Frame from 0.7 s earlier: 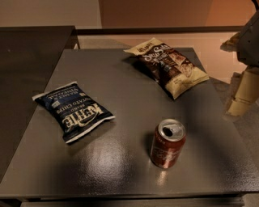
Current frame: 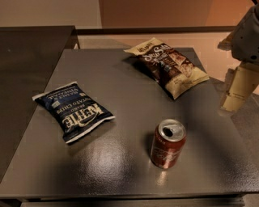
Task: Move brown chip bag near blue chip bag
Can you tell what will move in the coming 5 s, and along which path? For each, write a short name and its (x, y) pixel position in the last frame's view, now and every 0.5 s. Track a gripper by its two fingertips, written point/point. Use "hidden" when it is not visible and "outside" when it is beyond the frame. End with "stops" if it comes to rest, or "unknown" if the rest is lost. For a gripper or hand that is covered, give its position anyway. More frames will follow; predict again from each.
brown chip bag: (168, 67) (168, 67) (168, 67) (168, 67) (168, 67) (168, 67) (168, 67) (168, 66) (168, 64) (160, 60) (146, 59)
robot gripper: (225, 113)/(219, 46) (211, 100)/(213, 46) (196, 94)/(203, 48) (182, 90)/(192, 51) (167, 87)/(181, 54) (164, 83)/(180, 52) (166, 80)/(181, 51) (168, 80)/(180, 53) (168, 80)/(178, 58) (164, 76)/(168, 66) (154, 72)/(157, 67)

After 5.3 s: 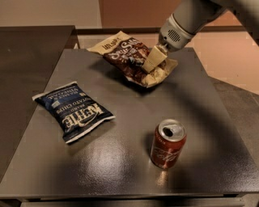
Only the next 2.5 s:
brown chip bag: (134, 60) (116, 65) (102, 73) (99, 78) (97, 84) (96, 87)
blue chip bag: (73, 111) (73, 111) (73, 111) (71, 111) (69, 110) (68, 110)
robot gripper: (144, 70)/(146, 66) (128, 73)/(131, 69) (115, 78)/(118, 74) (112, 82)/(118, 70) (109, 86)/(118, 66) (107, 88)/(118, 63)

